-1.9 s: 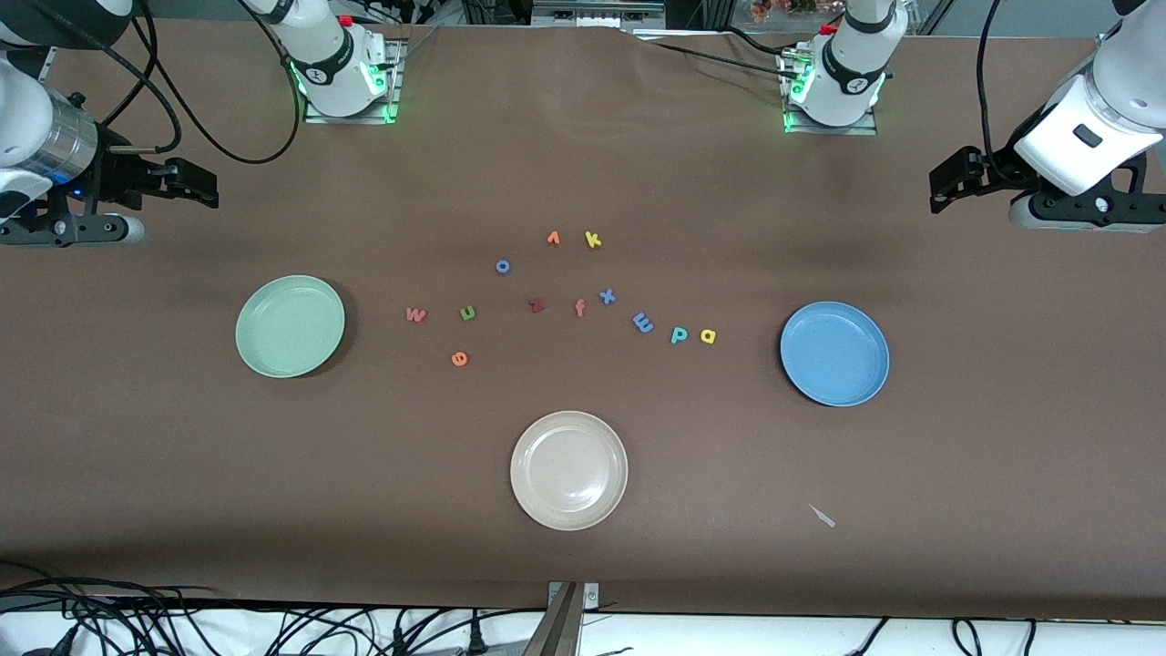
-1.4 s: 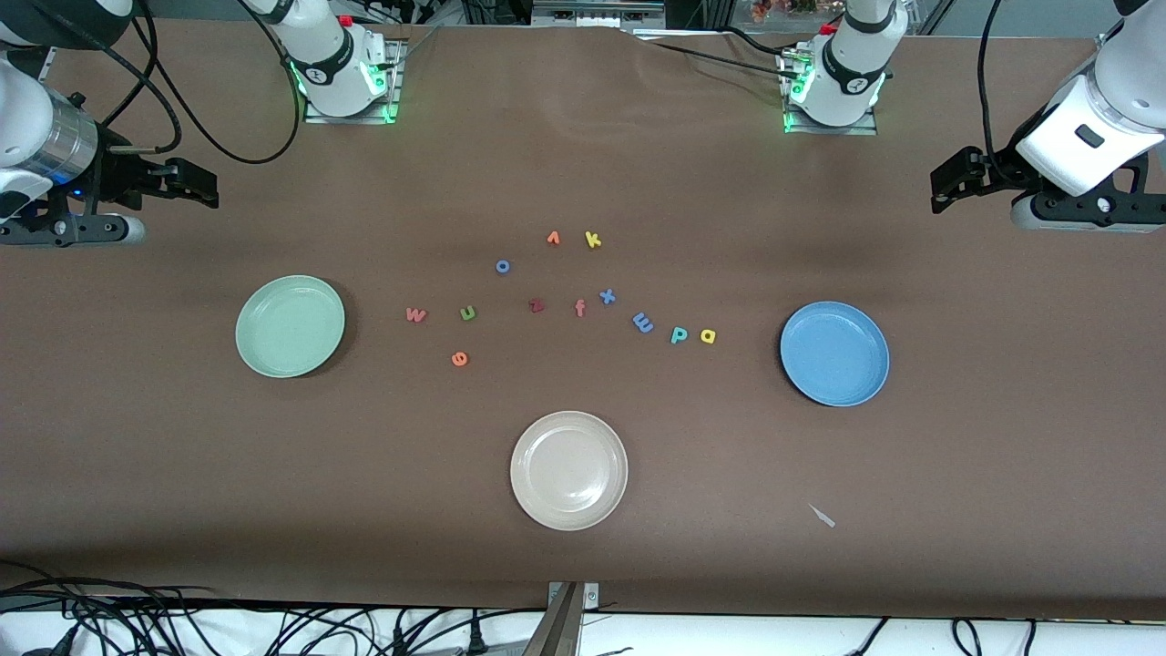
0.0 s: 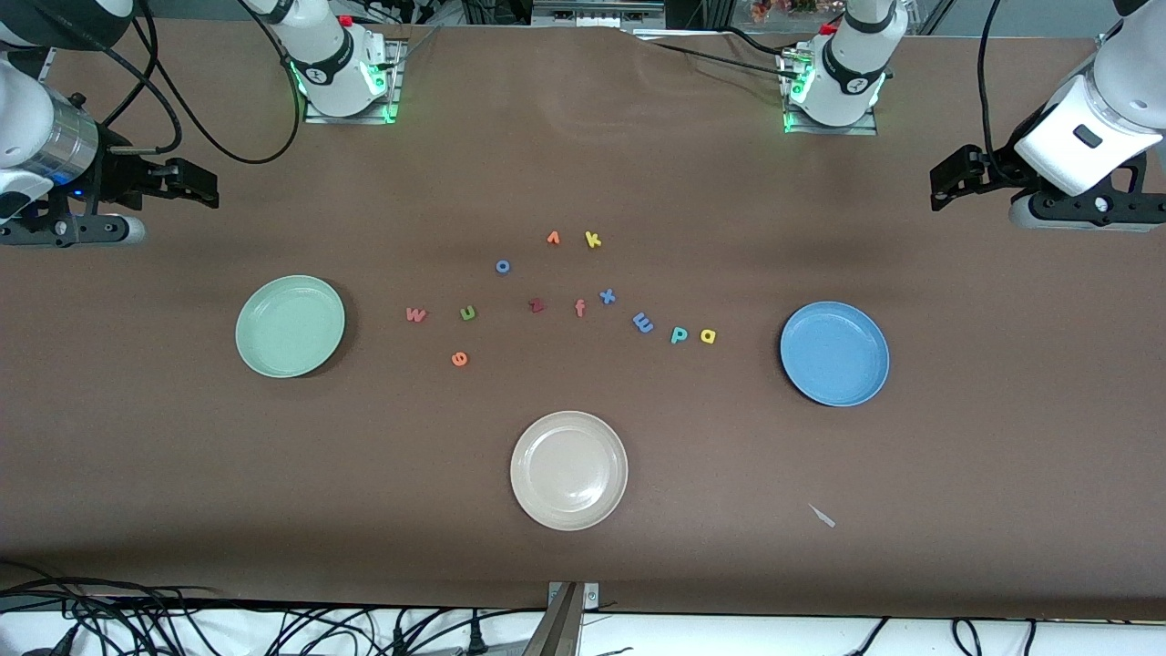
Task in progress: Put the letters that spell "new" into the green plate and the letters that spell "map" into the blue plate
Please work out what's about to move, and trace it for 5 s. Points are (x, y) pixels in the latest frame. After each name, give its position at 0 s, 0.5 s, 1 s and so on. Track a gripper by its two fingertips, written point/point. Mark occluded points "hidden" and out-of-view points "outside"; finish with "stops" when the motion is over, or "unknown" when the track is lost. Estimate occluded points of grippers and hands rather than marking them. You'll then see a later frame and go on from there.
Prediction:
robot's left gripper: (933, 203)/(1007, 206) (935, 195)/(1008, 197) (946, 193)/(1022, 195) (948, 192)/(1024, 194) (949, 192)/(1025, 194) (938, 190)/(1013, 194) (862, 234)/(927, 243) (751, 303)/(804, 318) (698, 328)/(745, 339) (684, 324)/(729, 334) (697, 329)/(727, 338)
robot's right gripper: (145, 204)/(214, 202) (145, 204)/(214, 202) (145, 204)/(214, 202) (145, 204)/(214, 202) (145, 204)/(214, 202) (146, 204)/(215, 202) (189, 214)/(257, 207) (283, 268)/(343, 250) (356, 319)/(402, 290) (383, 332)/(417, 295) (390, 333)/(417, 294)

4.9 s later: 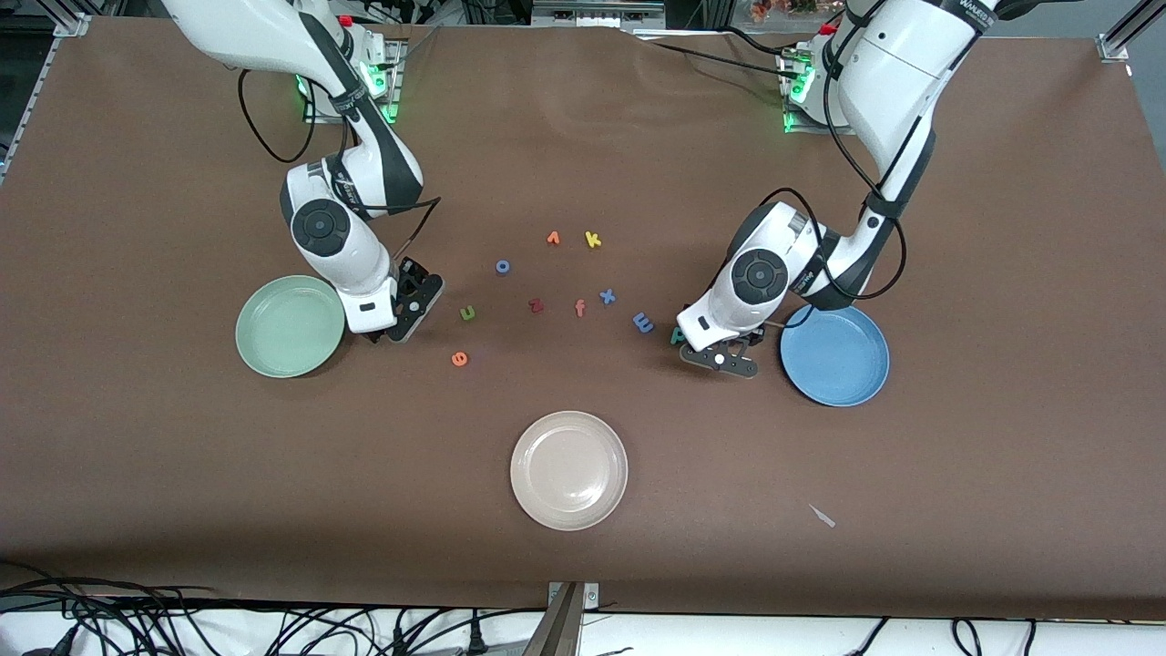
robot's left gripper: (694, 328)/(730, 338) (697, 329)/(727, 337) (703, 334)/(716, 338) (724, 335)/(738, 338) (809, 346)/(823, 351) (809, 341)/(838, 355) (751, 339)/(798, 357) (674, 328)/(722, 331) (662, 328)/(700, 329) (658, 330)/(689, 331) (670, 336)/(685, 337)
robot's right gripper: (389, 333)/(418, 294) (393, 332)/(419, 294) (397, 326)/(417, 296) (400, 326)/(419, 299) (406, 323)/(417, 306) (410, 321)/(417, 309) (411, 323)/(419, 311) (371, 331)/(380, 319) (307, 332)/(317, 320) (286, 325)/(309, 305) (323, 322)/(368, 304)

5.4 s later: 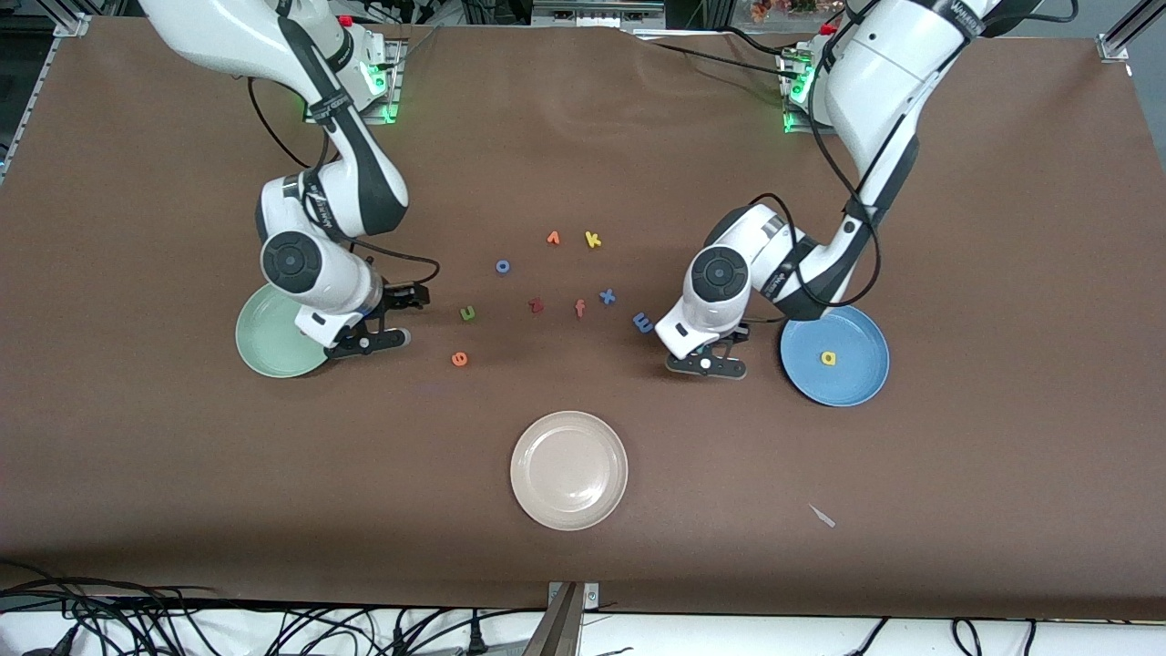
green letter n: (468, 312) (468, 312) (468, 312) (468, 312) (468, 312) (468, 312) (464, 313) (436, 326) (359, 324) (325, 321) hidden
blue letter m: (641, 323) (641, 323) (641, 323) (641, 323) hidden hidden hidden hidden hidden hidden (854, 344)
robot's left gripper: (699, 338)/(714, 340) (765, 338)/(780, 341) (802, 343)/(825, 351) (749, 329)/(797, 342) (670, 323)/(718, 318) (615, 327)/(653, 303) (621, 326)/(650, 305) (629, 323)/(639, 315) (655, 328)/(666, 321) (743, 319)/(757, 314) (831, 324)/(846, 322)
robot's right gripper: (370, 313)/(418, 305) (415, 310)/(462, 312) (439, 302)/(484, 302) (441, 307)/(483, 306) (448, 308)/(483, 307) (456, 311)/(479, 310) (461, 311)/(474, 311) (437, 319)/(451, 318) (336, 324)/(350, 320) (295, 322)/(320, 314) (311, 335)/(360, 324)

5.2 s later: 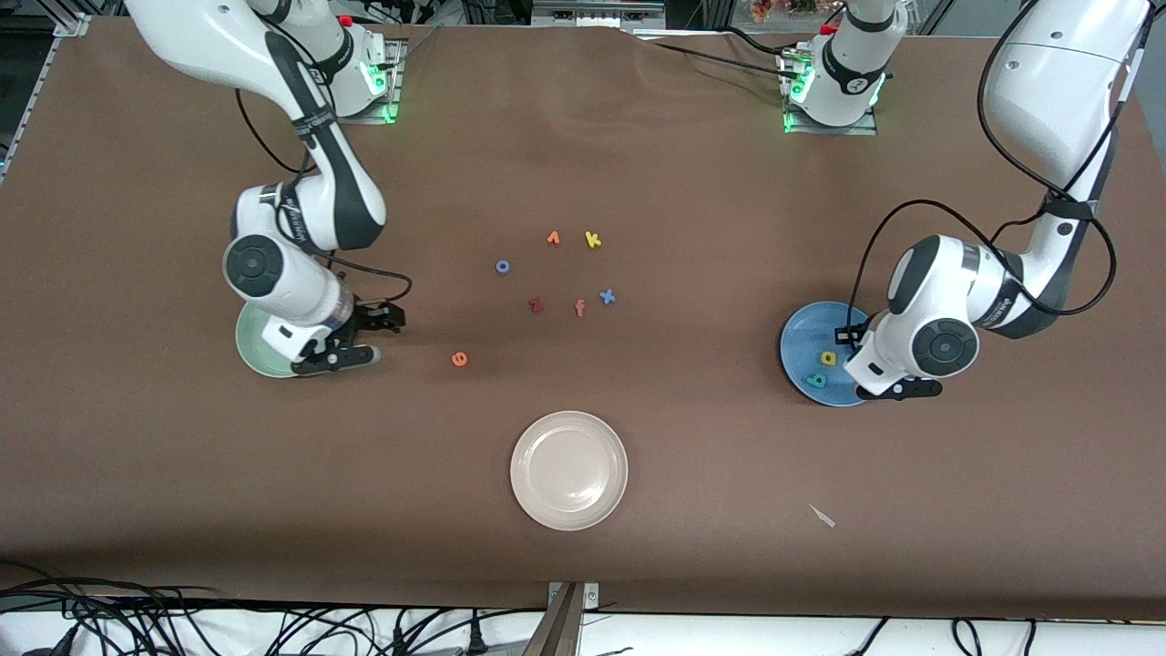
orange letter e: (459, 359) (459, 359) (459, 359) (459, 359) (459, 359) (459, 359) (455, 362) (409, 351) (361, 337) (332, 331) (315, 328)
robot's left gripper: (851, 329)/(873, 328) (834, 330)/(885, 328) (859, 264)/(922, 260) (906, 211)/(981, 206) (932, 223)/(1003, 221) (922, 202)/(991, 202) stops
robot's right gripper: (345, 337)/(393, 328) (413, 347)/(460, 348) (436, 351)/(481, 354) (440, 352)/(478, 354) (447, 356)/(474, 358) (452, 358)/(468, 359) (453, 360)/(468, 361) (401, 359)/(416, 357) (329, 328)/(344, 323) (290, 322)/(320, 312) (278, 308)/(330, 295)

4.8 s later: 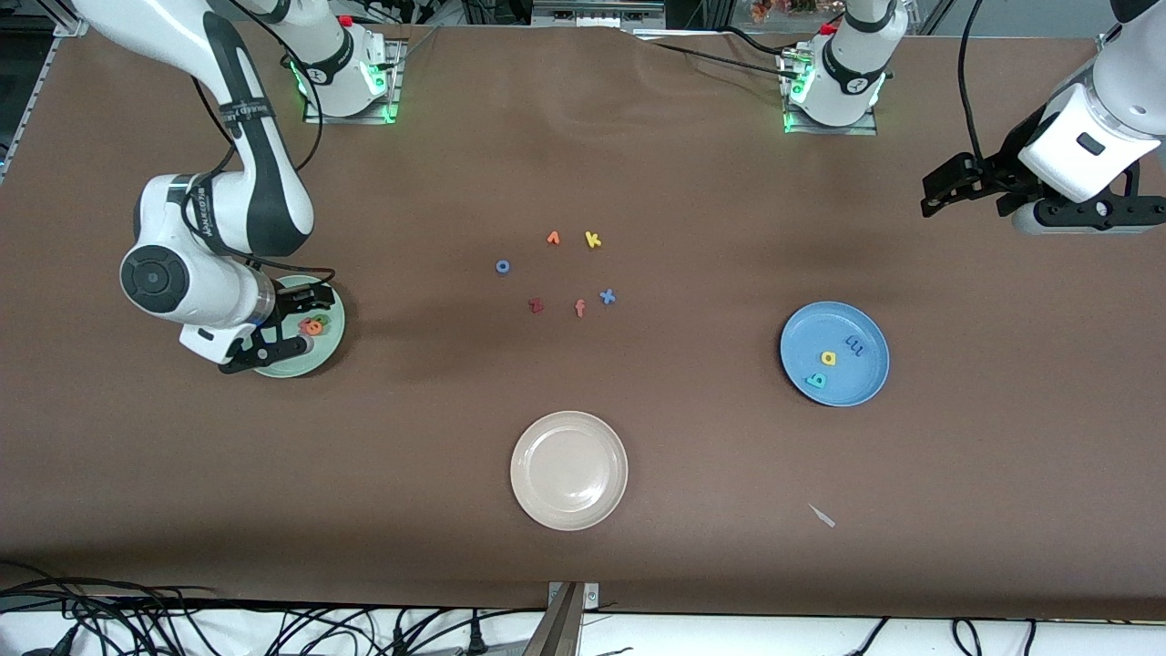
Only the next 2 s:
robot's right gripper: (274, 318)/(324, 305) (274, 298)/(329, 283) (203, 224)/(271, 204) (120, 184)/(193, 176) (125, 196)/(196, 190)

